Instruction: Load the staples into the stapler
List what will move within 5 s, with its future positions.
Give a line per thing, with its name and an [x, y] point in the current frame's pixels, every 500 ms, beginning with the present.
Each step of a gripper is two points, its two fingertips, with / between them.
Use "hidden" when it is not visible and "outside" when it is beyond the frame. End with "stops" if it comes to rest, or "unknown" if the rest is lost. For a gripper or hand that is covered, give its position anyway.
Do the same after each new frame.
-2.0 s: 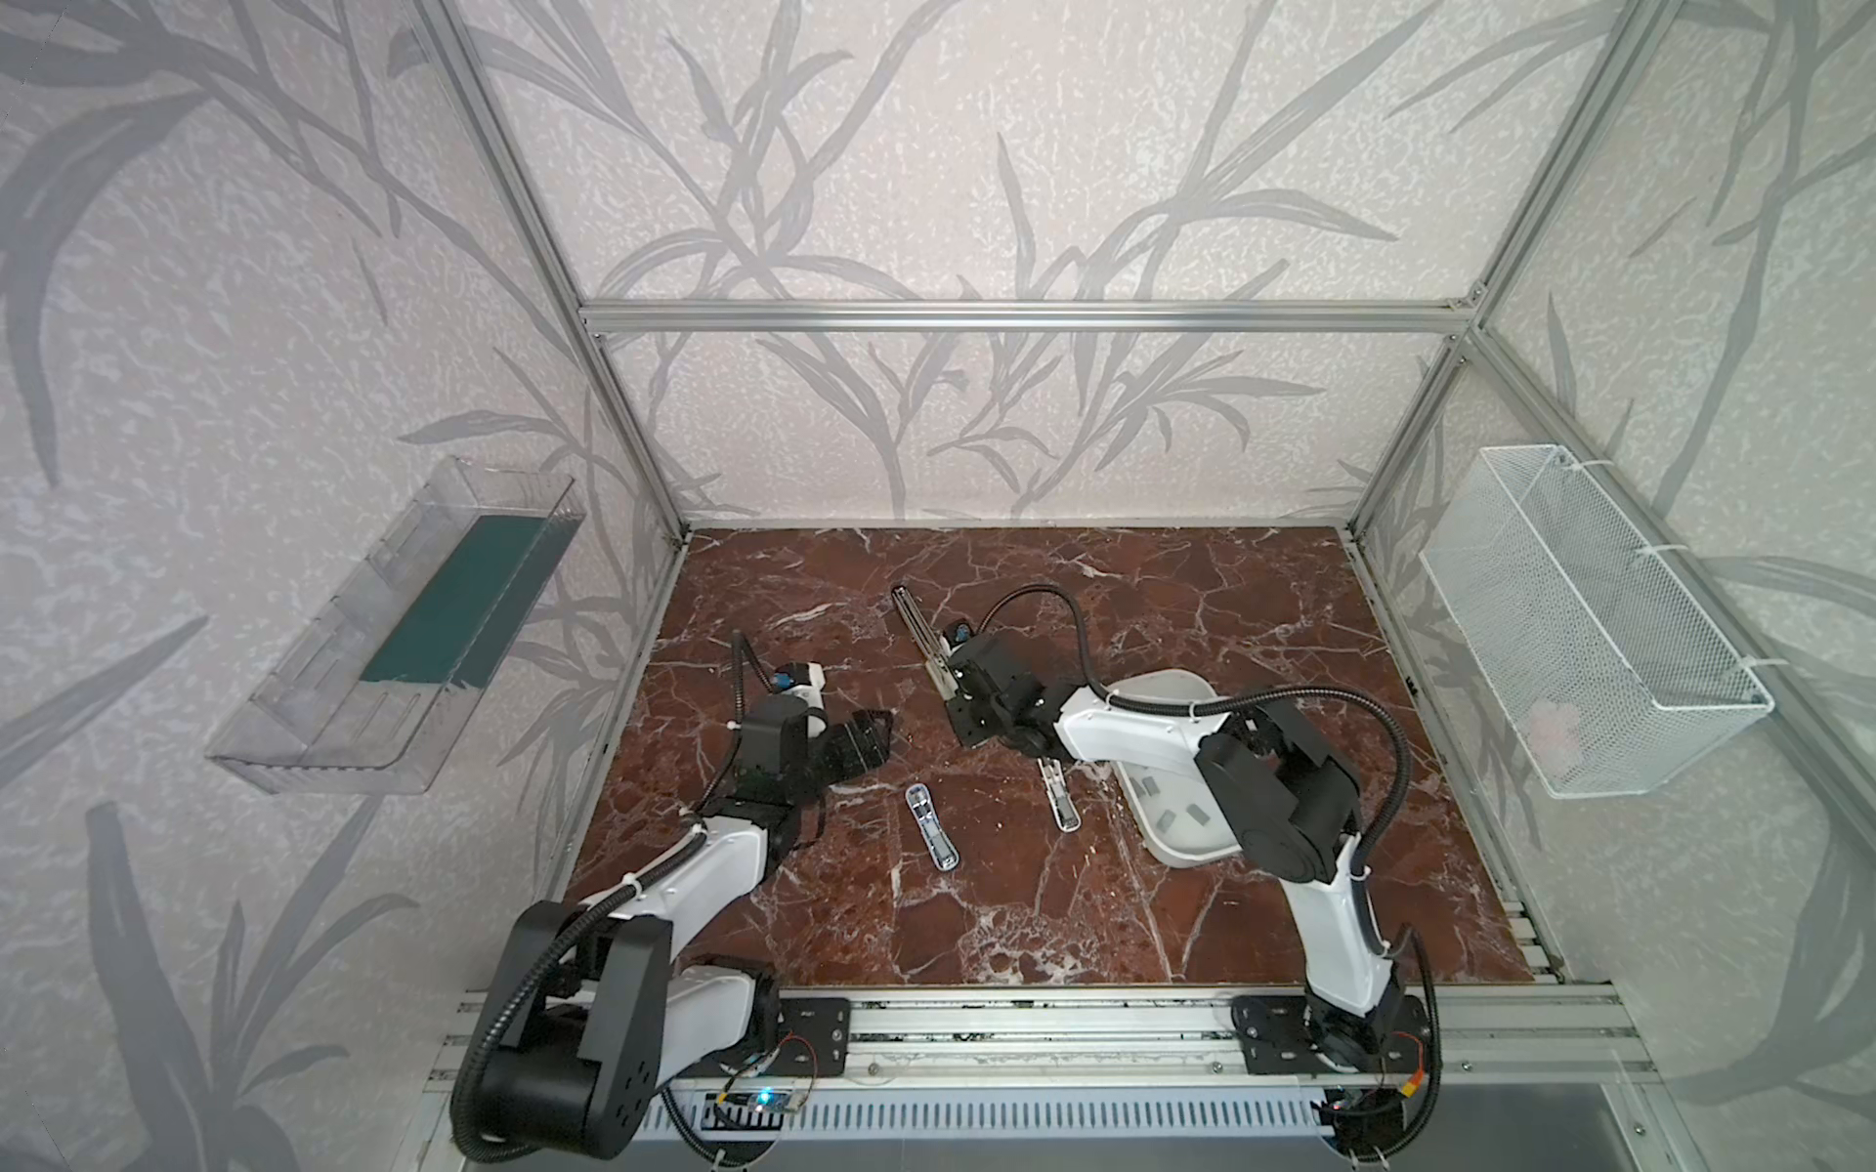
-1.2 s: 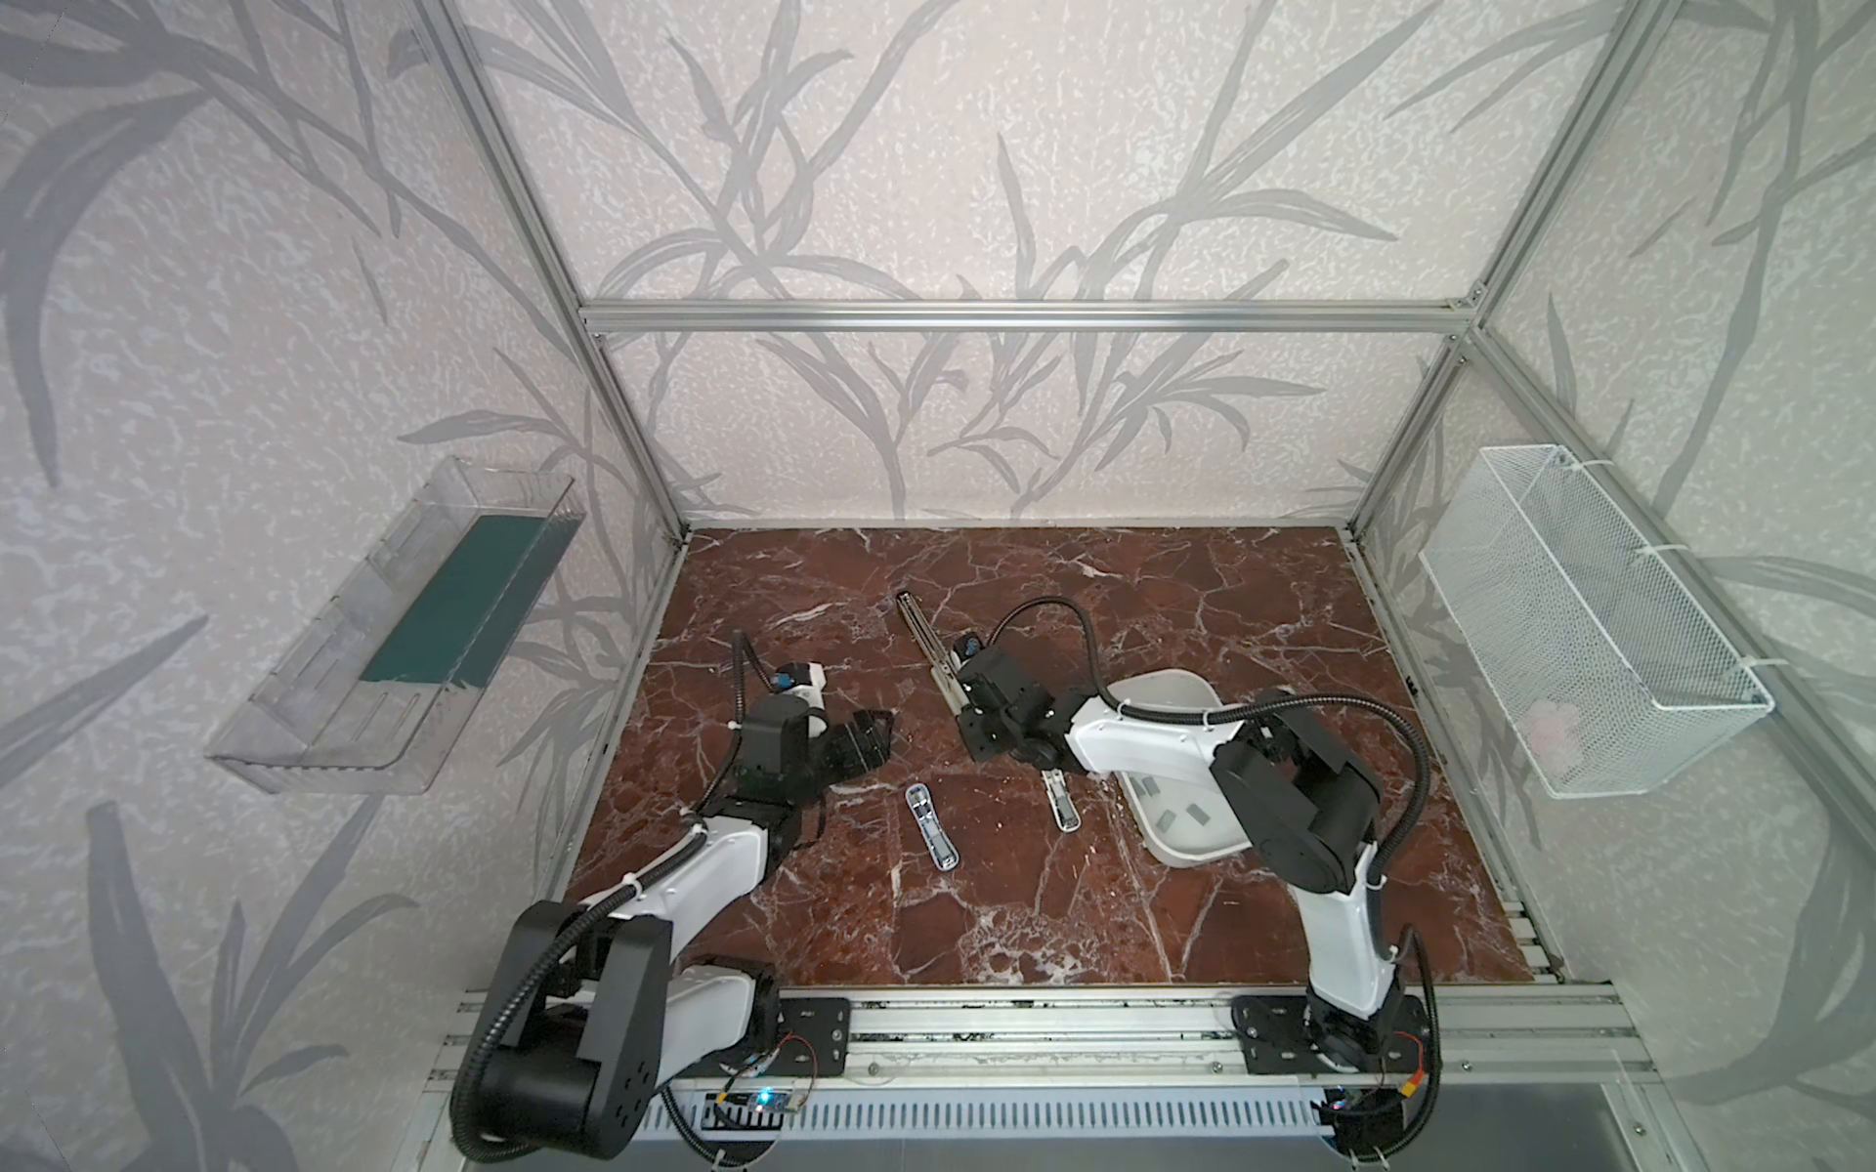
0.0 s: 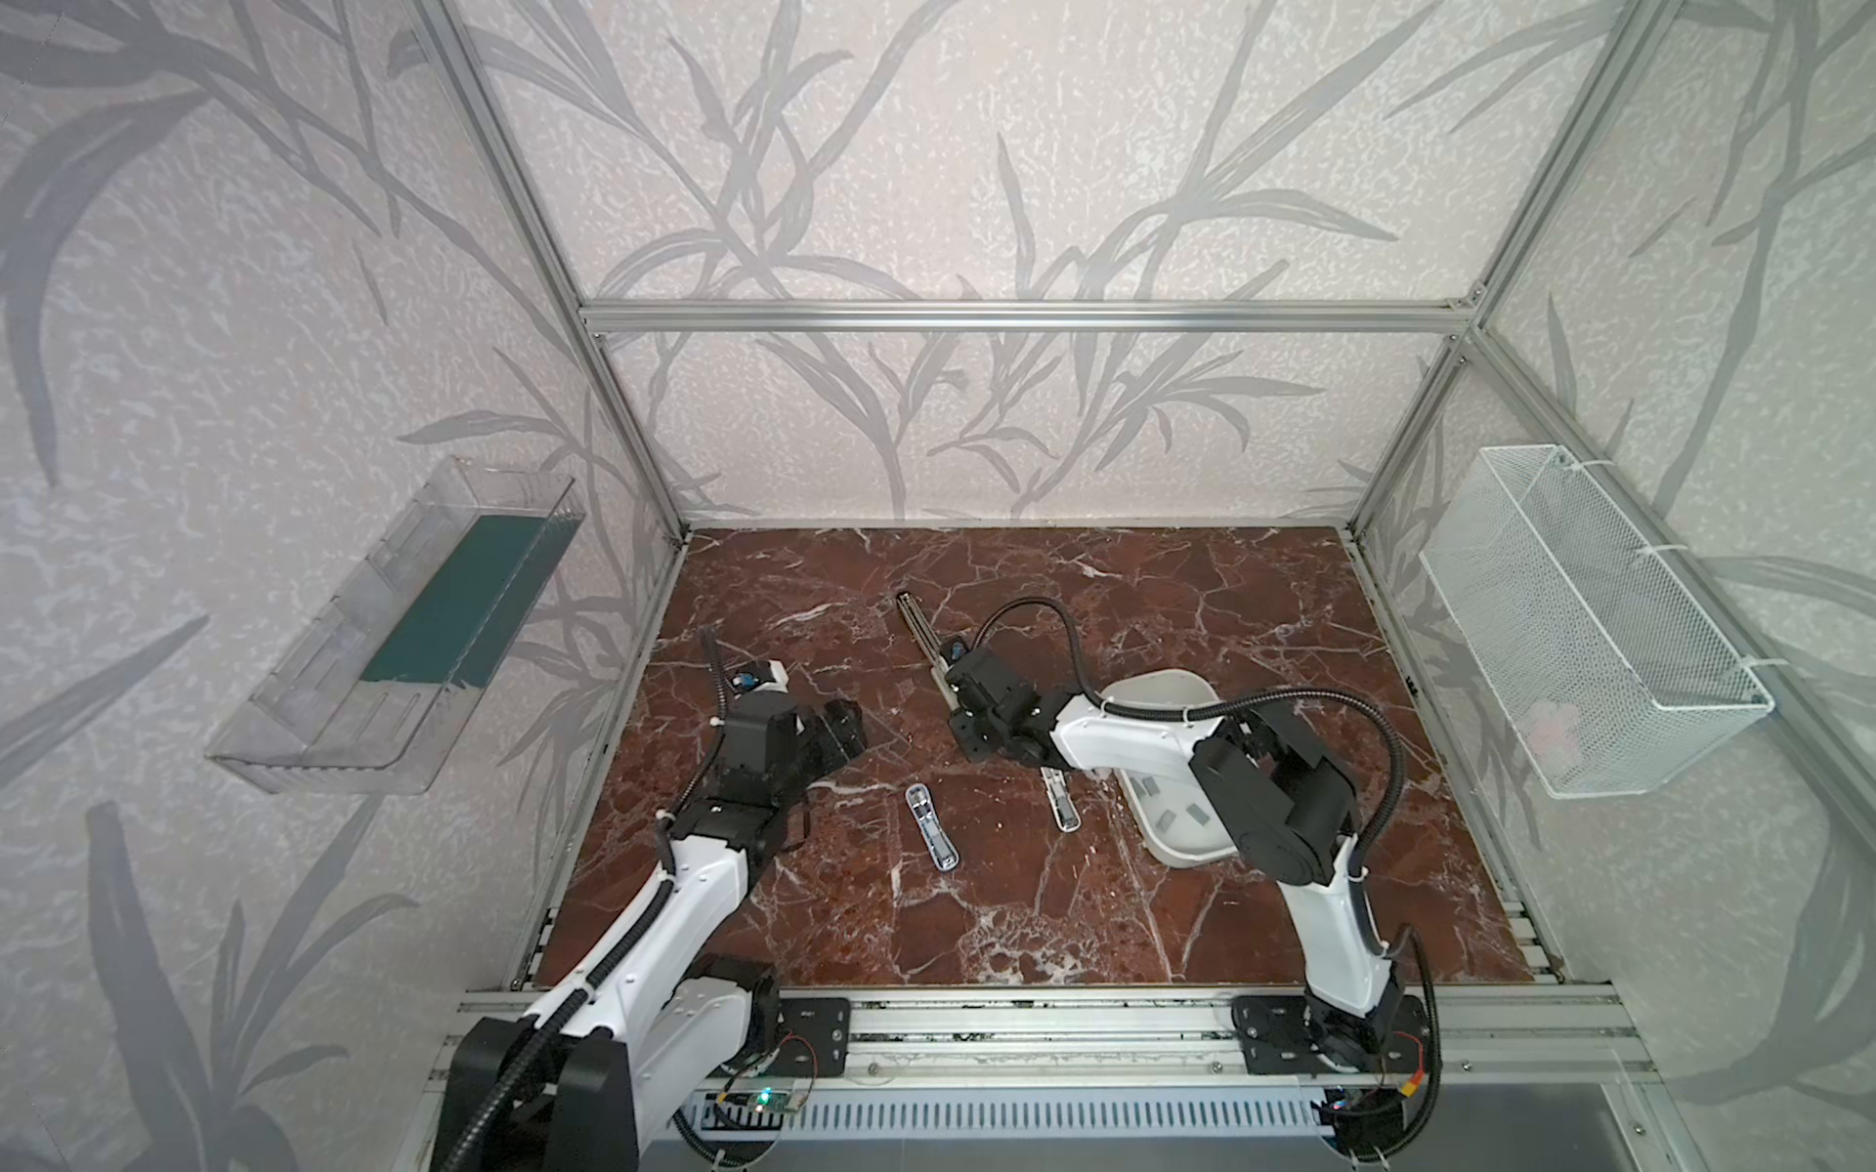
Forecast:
beige and black stapler: [941, 668] [935, 671] [920, 695] [909, 715] [909, 718] [909, 718] [909, 718] [908, 719] [906, 723] [910, 732] [919, 742]
robot's left gripper: [804, 733]/[856, 707] [806, 728]/[857, 698] [827, 722]/[874, 690] [854, 725]/[893, 692] [857, 684]/[894, 653] [848, 662]/[883, 631] [855, 656]/[887, 626] [871, 650]/[900, 626] [871, 629]/[899, 613] [894, 632]/[925, 627] [897, 660]/[931, 661]
robot's right gripper: [959, 722]/[981, 708] [962, 721]/[973, 714] [956, 752]/[966, 745] [942, 764]/[952, 758] [938, 769]/[947, 762] [938, 770]/[947, 763] [938, 769]/[948, 762] [936, 770]/[946, 763] stops

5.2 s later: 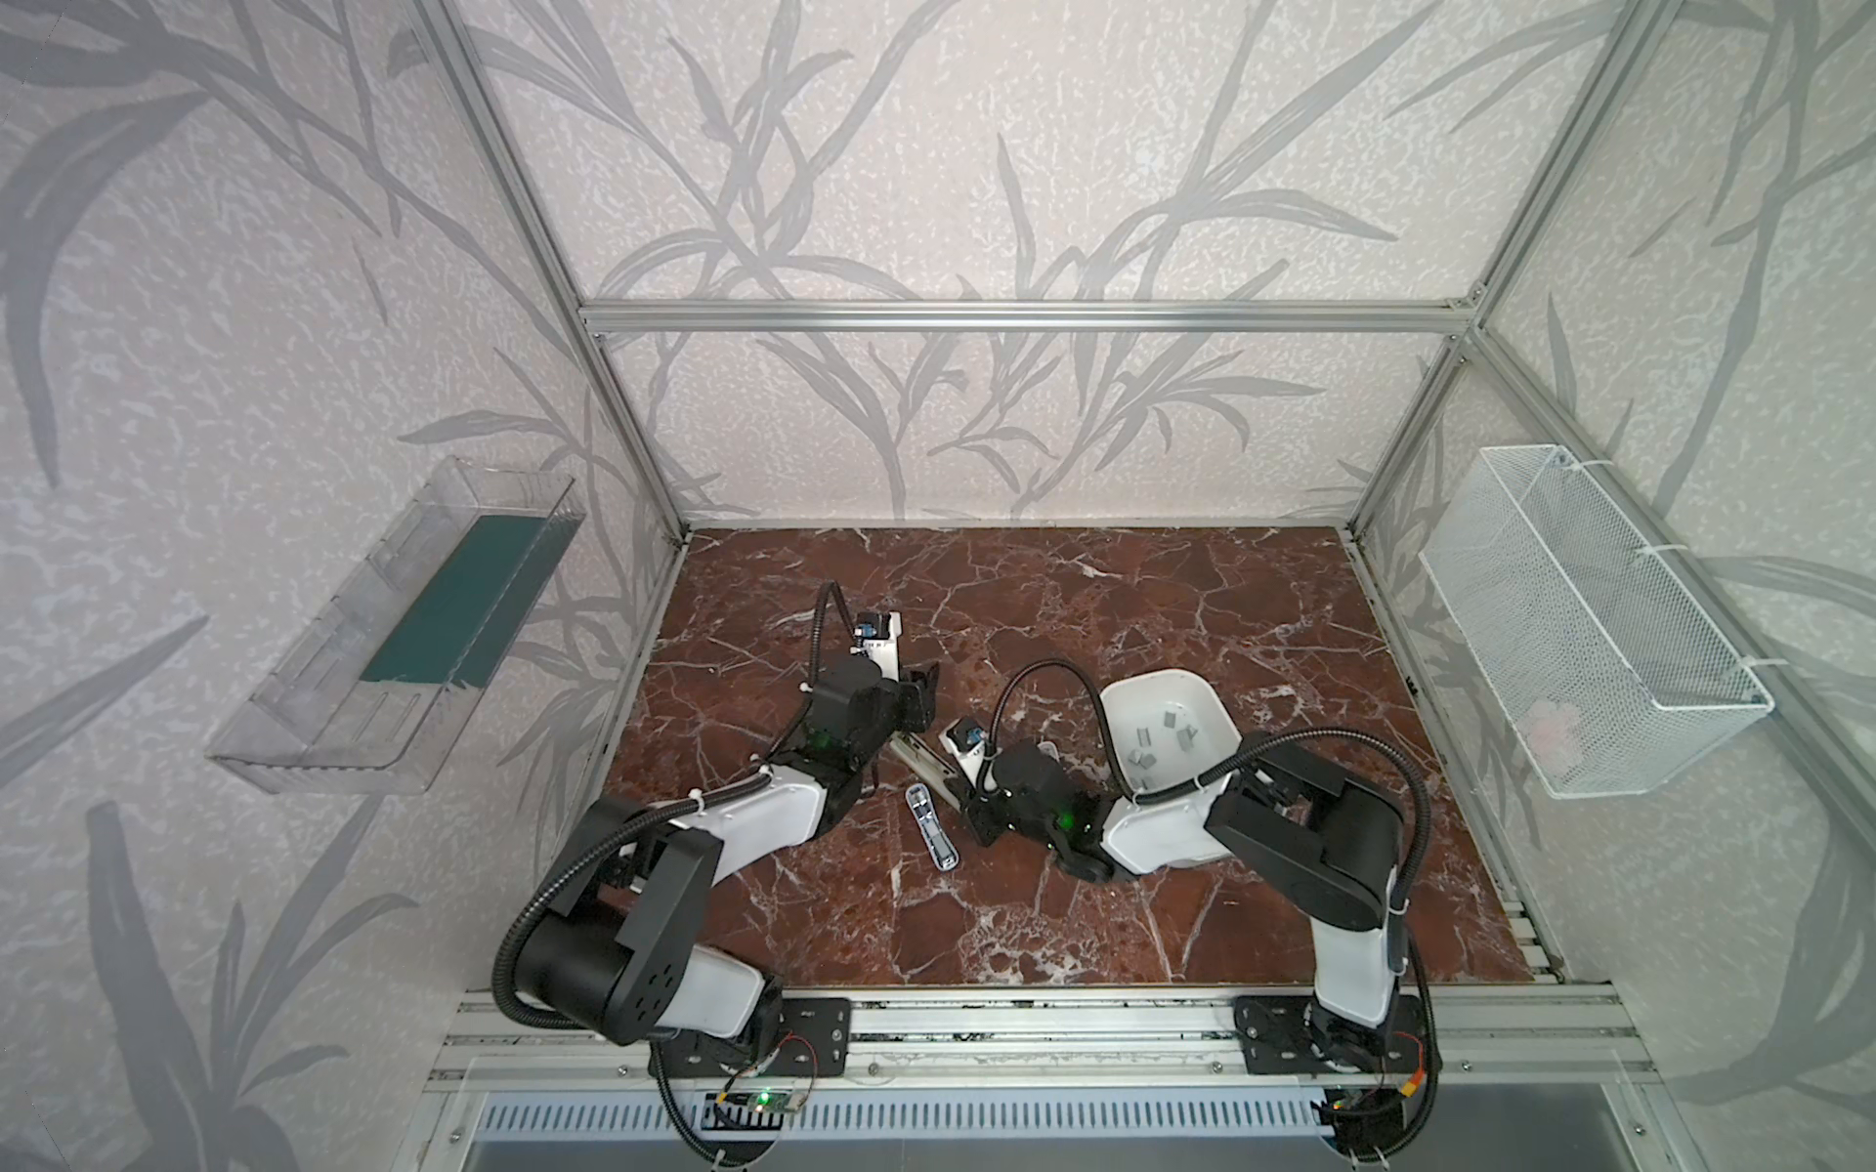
robot's left gripper: [899, 662]/[934, 665] [914, 677]/[952, 686] [918, 678]/[960, 689] [922, 684]/[966, 696] [922, 689]/[966, 702] [926, 691]/[970, 706] [925, 701]/[981, 721] [914, 704]/[979, 727] [912, 693]/[979, 715] [899, 691]/[968, 705] [872, 709]/[942, 714]

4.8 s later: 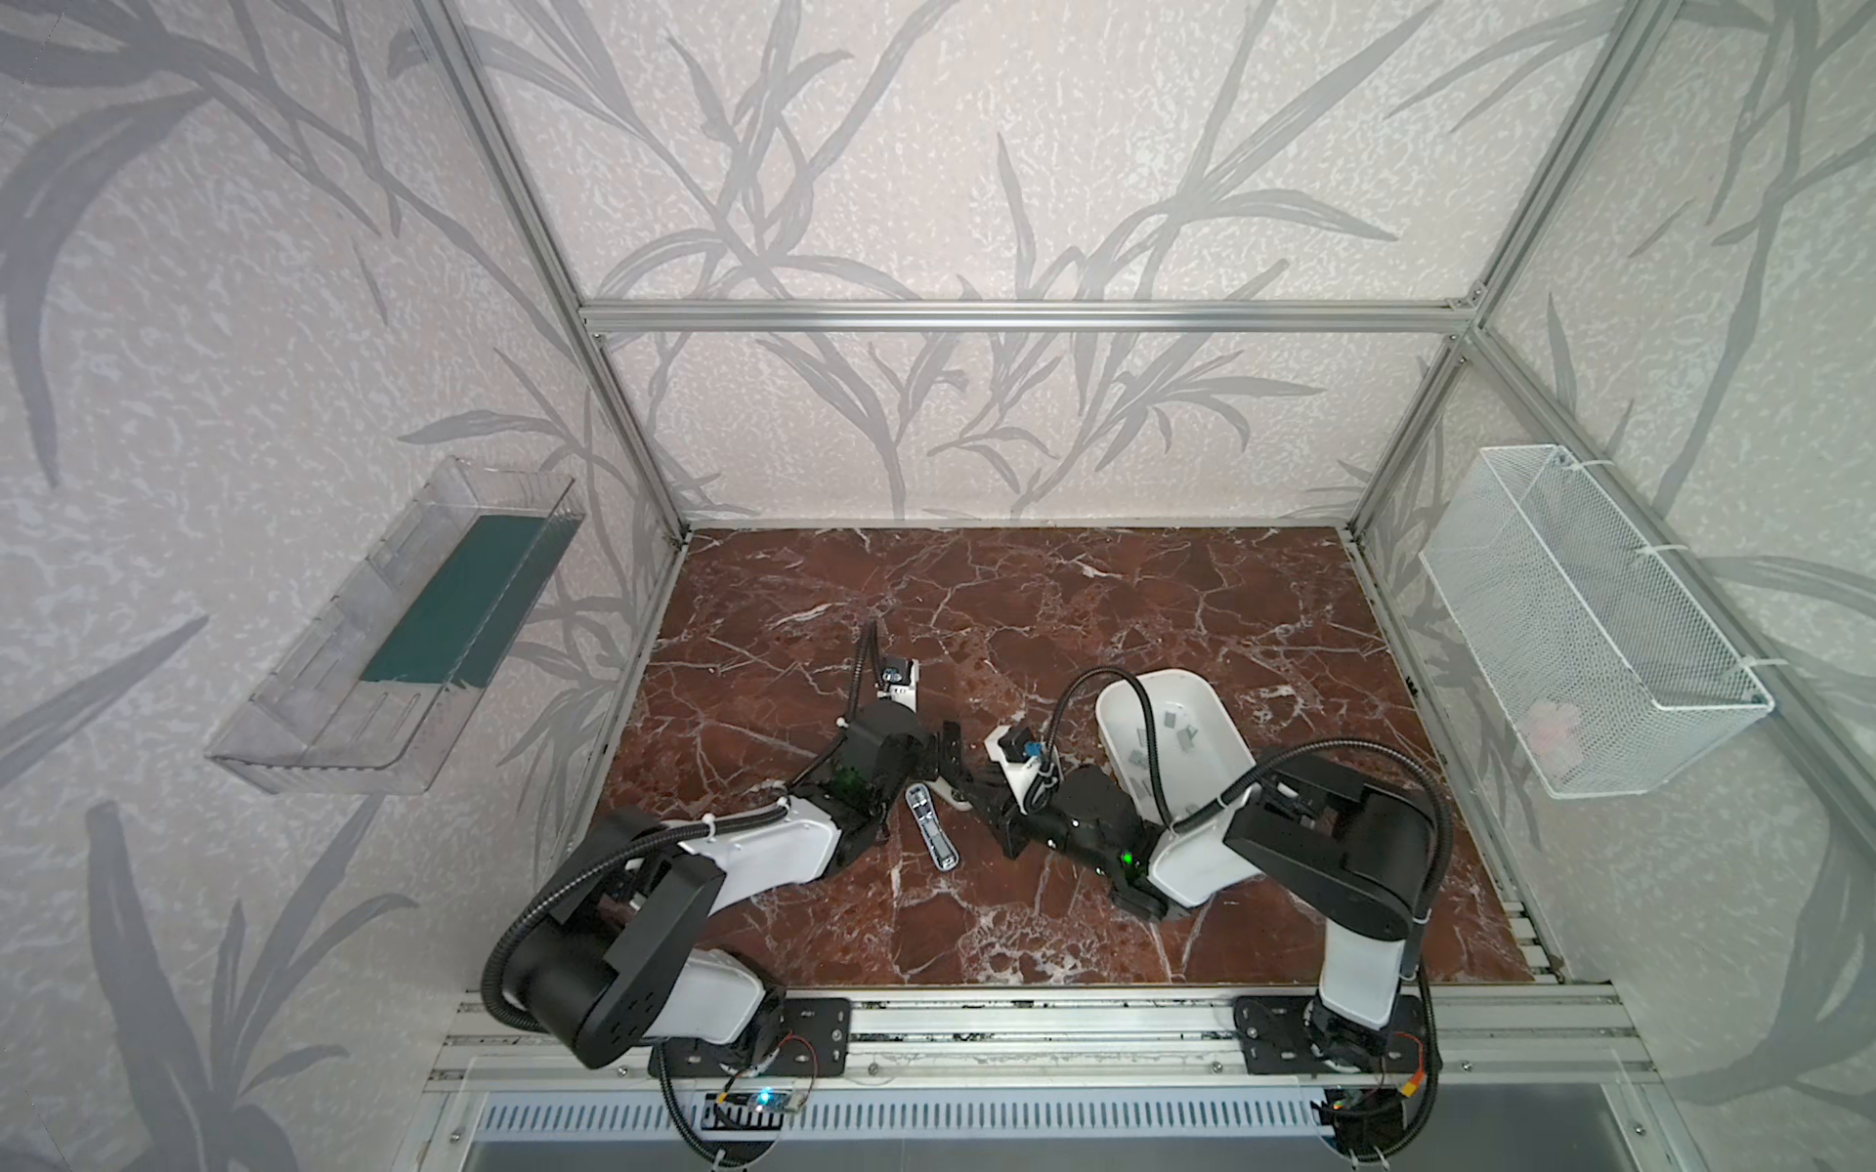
robot's left gripper: [885, 708]/[954, 717] [864, 712]/[934, 713] [864, 717]/[932, 716] [867, 716]/[934, 715] [869, 718]/[935, 717] [864, 698]/[934, 697] [831, 733]/[902, 726] [846, 776]/[914, 768] [849, 778]/[916, 769] [866, 785]/[928, 777] [896, 786]/[927, 782]
robot's right gripper: [959, 786]/[974, 771] [939, 767]/[953, 754] [937, 769]/[948, 758] [938, 769]/[949, 759] [941, 774]/[951, 764] [946, 785]/[965, 767] [948, 851]/[971, 821] [938, 875]/[961, 845] [934, 863]/[953, 840] stops

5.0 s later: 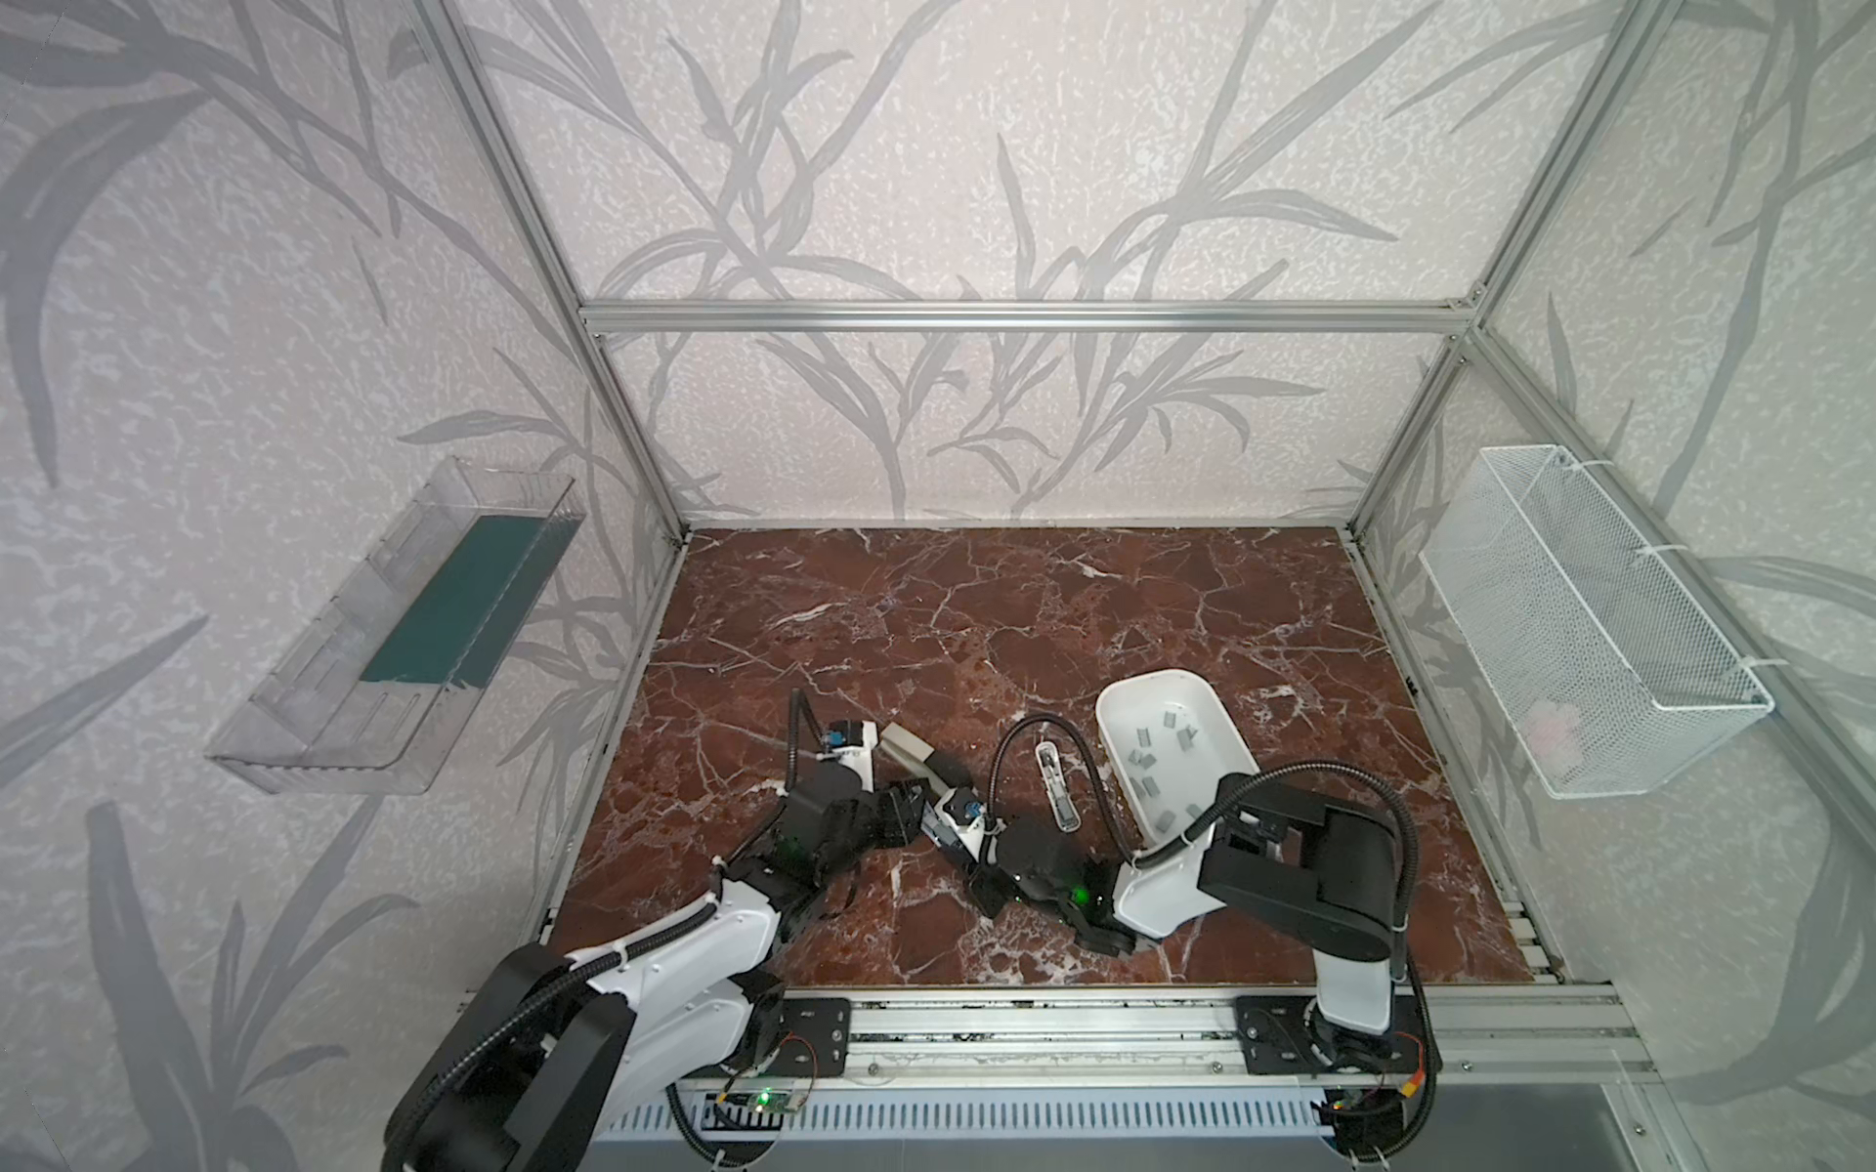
robot's left gripper: [897, 786]/[926, 783] [915, 790]/[931, 789] [926, 787]/[949, 788] [934, 802]/[966, 808] [927, 804]/[956, 808] [936, 791]/[964, 795] [929, 786]/[954, 789] [926, 784]/[947, 786] [927, 779]/[942, 780] [924, 776]/[936, 777] [897, 786]/[920, 785]
robot's right gripper: [942, 850]/[954, 833] [942, 849]/[955, 832] [944, 844]/[957, 828] [944, 845]/[957, 829] [945, 848]/[962, 828] [959, 848]/[977, 825] [950, 834]/[961, 821] [943, 831]/[953, 818] [939, 825]/[950, 812] [935, 821]/[946, 807] [927, 812]/[939, 797]

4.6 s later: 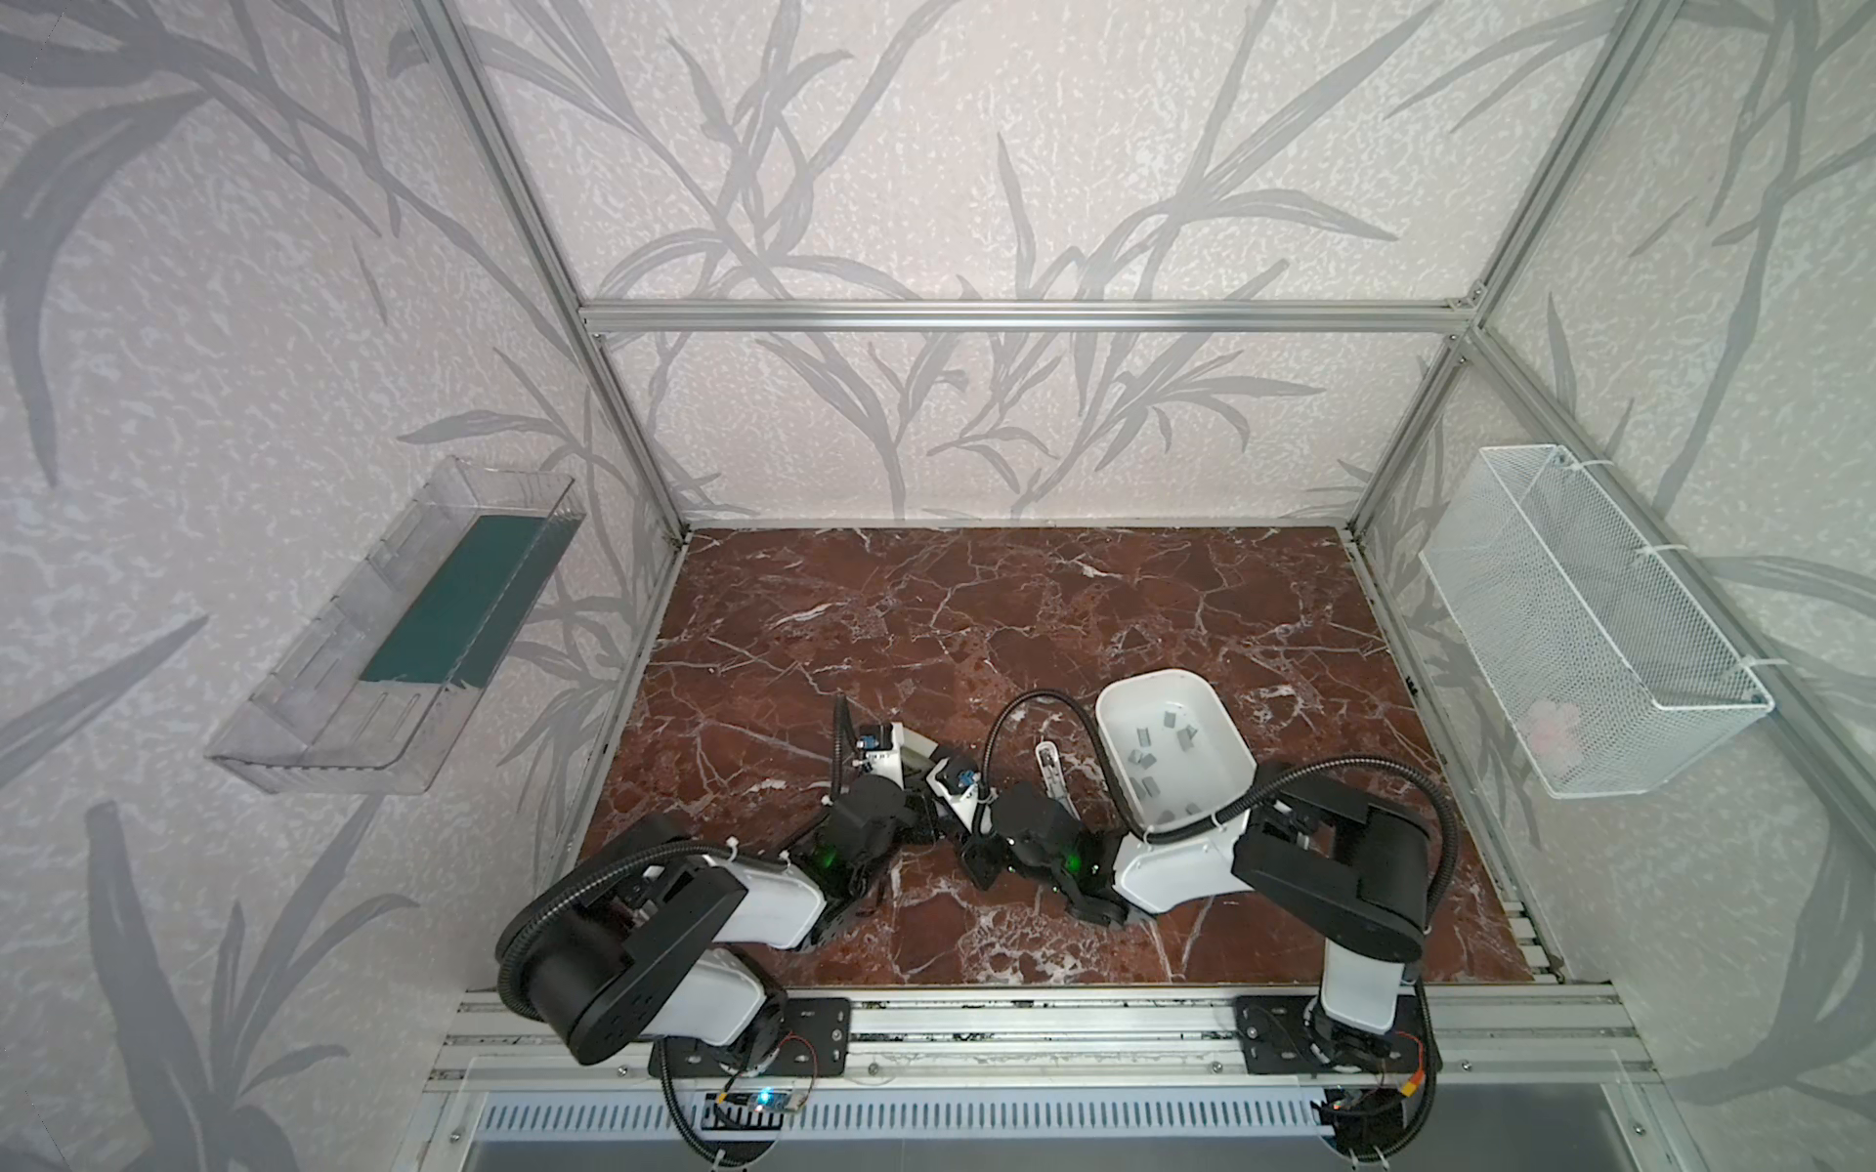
robot's left gripper: [924, 776]/[935, 777] [894, 790]/[917, 788] [888, 794]/[909, 792] [894, 788]/[917, 787] [904, 784]/[926, 785] [904, 775]/[925, 775] [913, 773]/[937, 773] [903, 765]/[930, 766] [926, 746]/[970, 754] [964, 761]/[1012, 776] [986, 762]/[1034, 778]
robot's right gripper: [934, 820]/[945, 806] [923, 809]/[936, 793] [915, 800]/[927, 784] [923, 808]/[934, 795] [924, 809]/[935, 797] [925, 811]/[935, 800] [937, 812]/[953, 794] [950, 789]/[976, 764] [1042, 789]/[1078, 770] [1049, 804]/[1084, 786] [1052, 814]/[1080, 799]

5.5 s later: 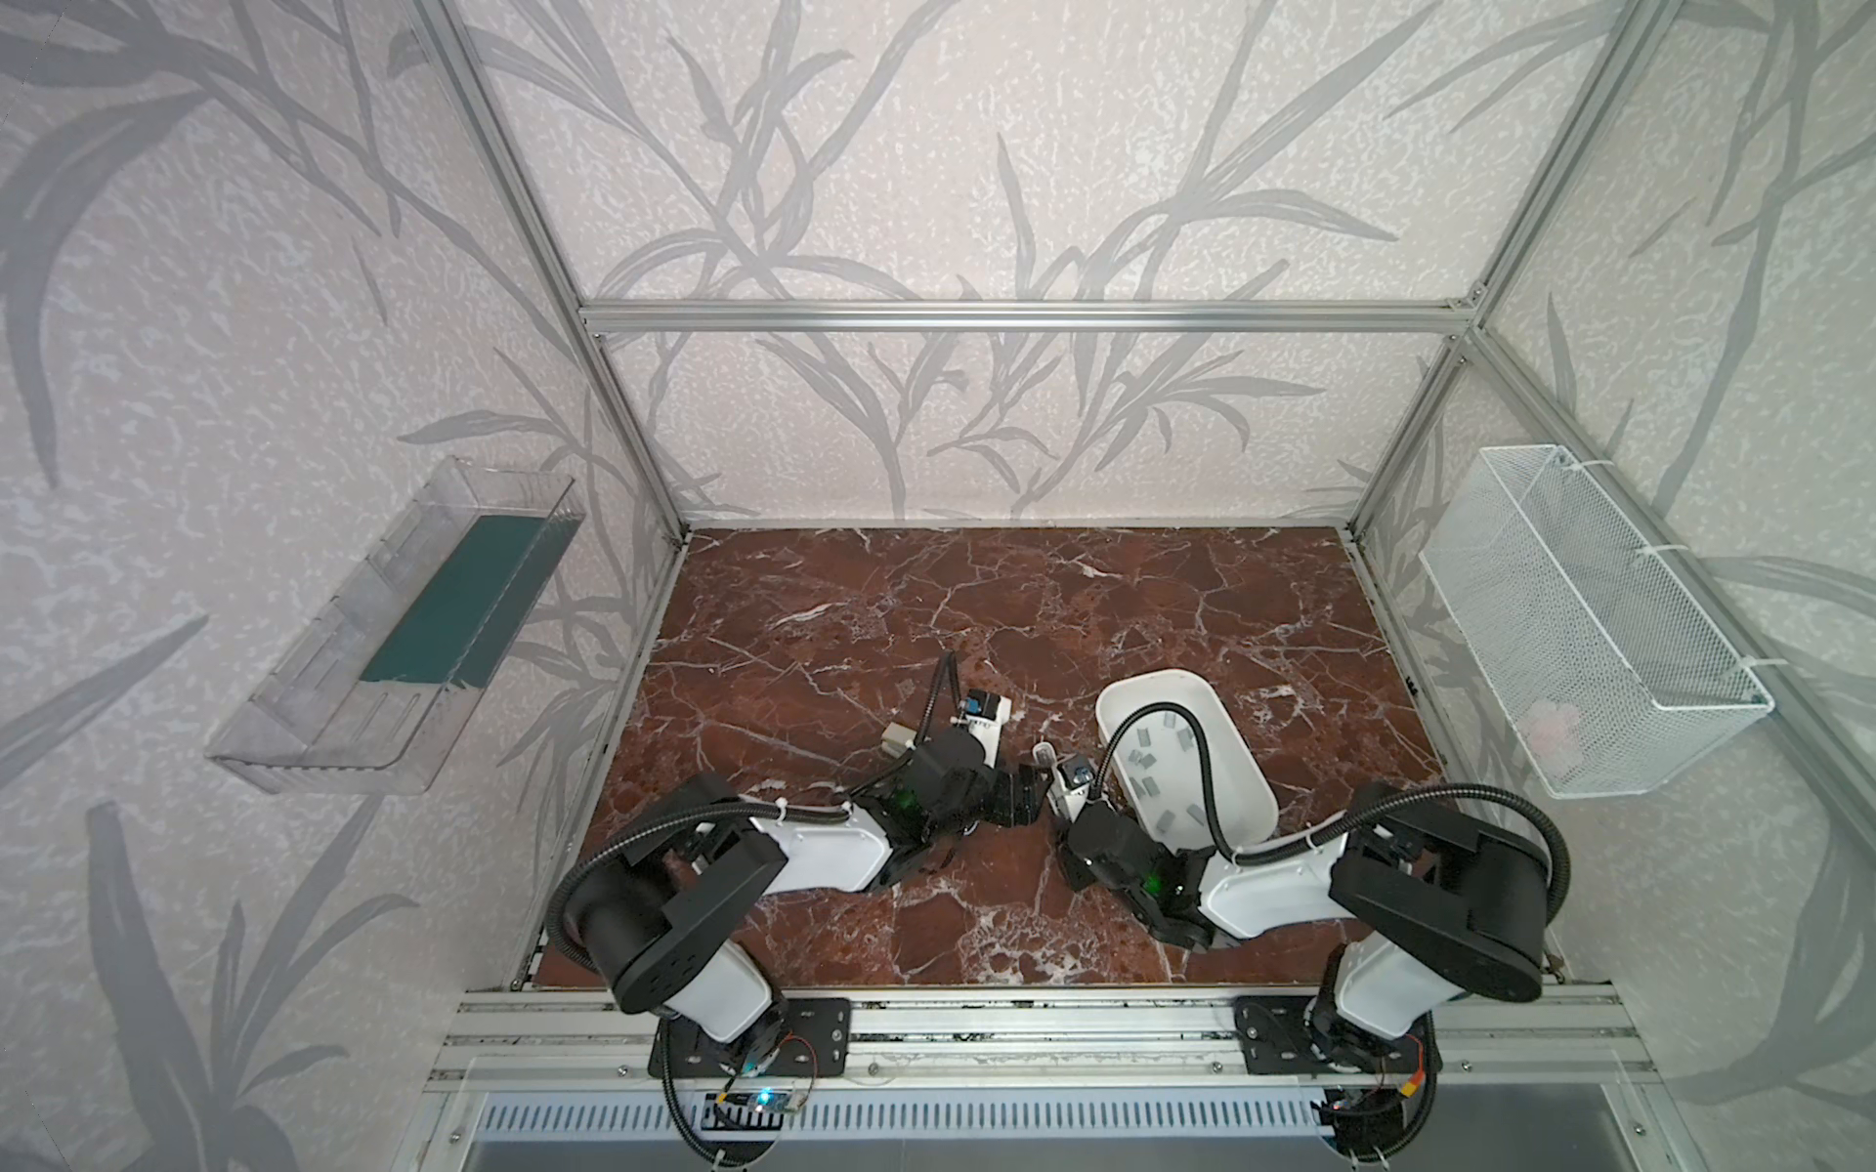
robot's left gripper: [1007, 760]/[1054, 773] [1020, 750]/[1066, 762] [1028, 743]/[1073, 754] [1040, 737]/[1073, 746] [1052, 753]/[1069, 759] [1056, 780]/[1083, 794] [1057, 782]/[1081, 795] [1049, 782]/[1071, 793] stops

